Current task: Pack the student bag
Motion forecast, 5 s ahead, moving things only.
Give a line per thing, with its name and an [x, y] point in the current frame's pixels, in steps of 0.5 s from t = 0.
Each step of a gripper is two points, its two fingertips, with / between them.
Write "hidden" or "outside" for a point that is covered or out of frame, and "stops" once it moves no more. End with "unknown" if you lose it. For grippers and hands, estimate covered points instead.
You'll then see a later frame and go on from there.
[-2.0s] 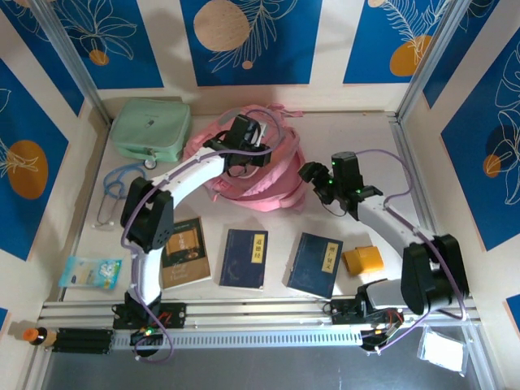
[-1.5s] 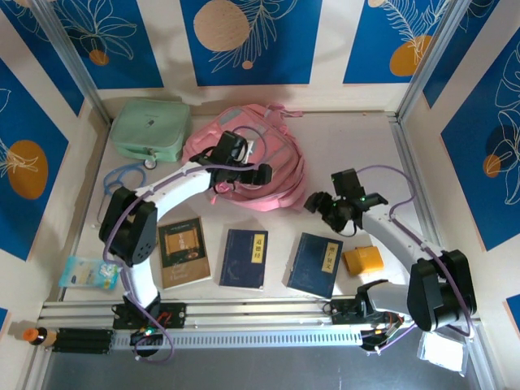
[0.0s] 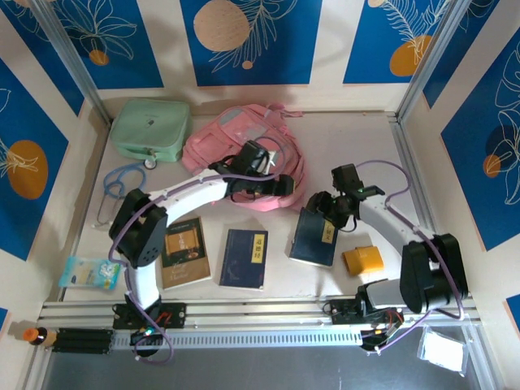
dark blue book with yellow label: [315, 237] [315, 237] [315, 237] [315, 237] [315, 237] [312, 232] [309, 226] [297, 209] [273, 174] [262, 156] [259, 151]
robot's left gripper: [268, 188]/[290, 189] [288, 213]/[307, 216] [293, 219]/[305, 220] [297, 223]/[306, 223] [299, 223]/[309, 223] [305, 213]/[312, 214] [302, 212]/[307, 212] [297, 203]/[300, 203] [262, 162]/[264, 161] [248, 147]/[249, 145] [247, 142]/[248, 140]
robot's right gripper: [312, 209]/[327, 219] [325, 224]/[338, 233] [326, 225]/[338, 234] [325, 224]/[337, 234] [326, 223]/[337, 234] [324, 218]/[333, 229] [316, 213]/[325, 224] [316, 205]/[326, 218] [298, 172]/[310, 187] [279, 161]/[282, 181] [271, 150]/[270, 163]

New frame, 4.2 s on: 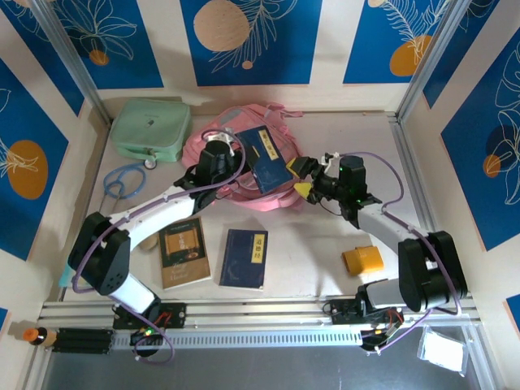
pink backpack: [245, 156] [245, 156] [245, 156] [245, 156] [245, 156] [245, 156] [245, 156] [249, 159] [257, 165] [260, 167] [262, 167]
dark blue book with yellow label: [264, 159] [261, 154] [257, 149] [284, 150] [315, 154] [329, 161] [333, 162] [335, 164] [315, 169] [285, 170] [273, 166]
robot's left gripper: [252, 152]/[254, 151] [247, 143]/[248, 141] [244, 145]/[245, 143] [236, 159]/[252, 151] [258, 167]/[279, 174] [263, 171]/[276, 180] [267, 171]/[272, 175] [266, 158]/[267, 158] [263, 143]/[264, 143] [266, 145]/[267, 145] [268, 143]/[268, 143]
robot's right gripper: [289, 166]/[296, 184] [273, 155]/[273, 175] [272, 152]/[271, 159] [288, 158]/[288, 160] [329, 162]/[330, 164] [339, 167]/[340, 169] [342, 169]/[343, 170] [350, 170]/[352, 171] [319, 175]/[320, 176] [288, 167]/[289, 169] [277, 158]/[278, 159]

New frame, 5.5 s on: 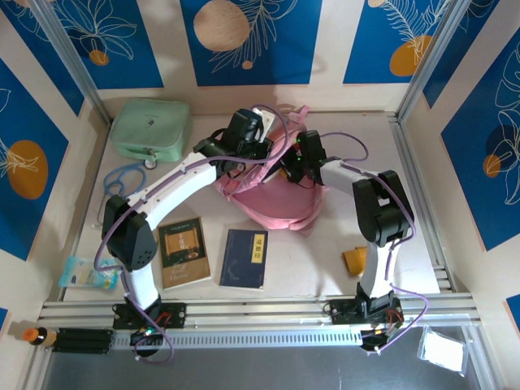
pink backpack: [264, 167] [264, 168] [264, 170] [268, 167] [278, 157] stops
dark blue book with yellow label: [245, 259] [245, 259] [245, 259] [245, 259] [245, 259] [245, 259] [245, 259] [248, 254] [255, 246] [261, 239] [261, 237]
robot's left gripper: [266, 143]/[266, 143] [265, 148]/[266, 148] [254, 167]/[274, 170] [231, 188]/[251, 181] [250, 172]/[268, 165] [224, 166]/[246, 157] [198, 168]/[222, 159] [196, 171]/[220, 161] [199, 195]/[222, 184] [210, 211]/[233, 198] [210, 212]/[233, 199]
robot's right gripper: [273, 159]/[282, 170] [297, 177]/[308, 190] [320, 178]/[337, 192] [311, 180]/[329, 193] [308, 181]/[325, 193] [266, 209]/[285, 208] [262, 236]/[282, 227] [264, 228]/[283, 218] [260, 214]/[279, 208] [261, 226]/[278, 221] [265, 220]/[278, 217]

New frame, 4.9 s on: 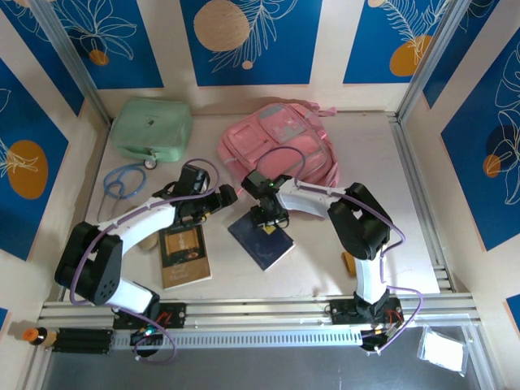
dark blue book with yellow label: [261, 238] [264, 234] [265, 236] [264, 236] [263, 235] [264, 234] [259, 229] [252, 223] [248, 184] [244, 146] [245, 134]
robot's left gripper: [210, 211]/[233, 198] [224, 225]/[244, 214] [237, 235]/[249, 228] [237, 236]/[250, 228] [241, 225]/[251, 221] [241, 229]/[248, 226] [247, 230]/[252, 228] [236, 216]/[237, 216] [217, 160]/[218, 160] [229, 141]/[230, 140] [234, 138]/[234, 137]
robot's right gripper: [262, 223]/[276, 219] [270, 218]/[282, 219] [271, 223]/[283, 225] [269, 224]/[280, 226] [273, 224]/[280, 226] [277, 225]/[281, 226] [276, 224]/[280, 225] [276, 215]/[290, 218] [269, 188]/[285, 197] [265, 160]/[271, 176] [262, 147]/[262, 163]

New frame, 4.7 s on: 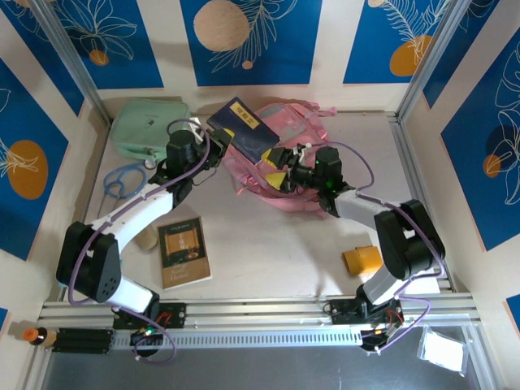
pink backpack: [278, 156] [278, 156] [278, 156] [278, 156] [279, 156] [277, 158] [269, 163] stops
dark blue book with yellow label: [243, 131] [247, 136] [251, 141] [270, 148] [298, 156] [317, 161] [324, 163] [334, 163] [348, 164] [343, 168] [338, 173]
robot's left gripper: [231, 135]/[231, 134] [235, 138]/[236, 137] [237, 145]/[237, 144] [243, 167]/[251, 153] [260, 168]/[272, 156] [255, 173]/[268, 162] [225, 184]/[242, 175] [252, 166]/[271, 171] [279, 179]/[288, 189] [281, 181]/[284, 185] [277, 165]/[278, 165]
robot's right gripper: [263, 157]/[267, 174] [262, 146]/[262, 160] [263, 151]/[263, 152] [293, 150]/[293, 151] [321, 166]/[322, 167] [323, 173]/[324, 174] [330, 173]/[331, 175] [339, 173]/[340, 174] [349, 174]/[351, 176] [351, 175]/[352, 177] [358, 178]/[360, 179]

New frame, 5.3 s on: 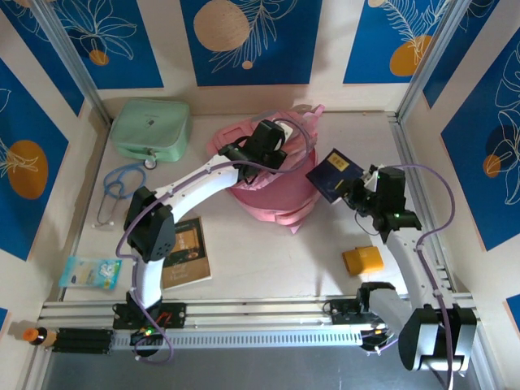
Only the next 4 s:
dark blue book with yellow label: [335, 175] [302, 172] [287, 159] [284, 157] [281, 157] [276, 156] hidden hidden hidden
robot's left gripper: [274, 151]/[274, 152] [274, 150]/[275, 150] [274, 148]/[274, 148] [274, 146]/[274, 146] [274, 146]/[274, 146] [273, 146]/[274, 146] [273, 152]/[276, 153] [235, 182]/[261, 186] [189, 240]/[218, 237]
robot's right gripper: [339, 187]/[341, 188] [306, 180]/[307, 181] [293, 165]/[294, 166] [286, 168]/[292, 179] [286, 171]/[288, 174] [281, 165]/[284, 170] [320, 177]/[327, 190] [314, 164]/[333, 178] [292, 160]/[313, 172]

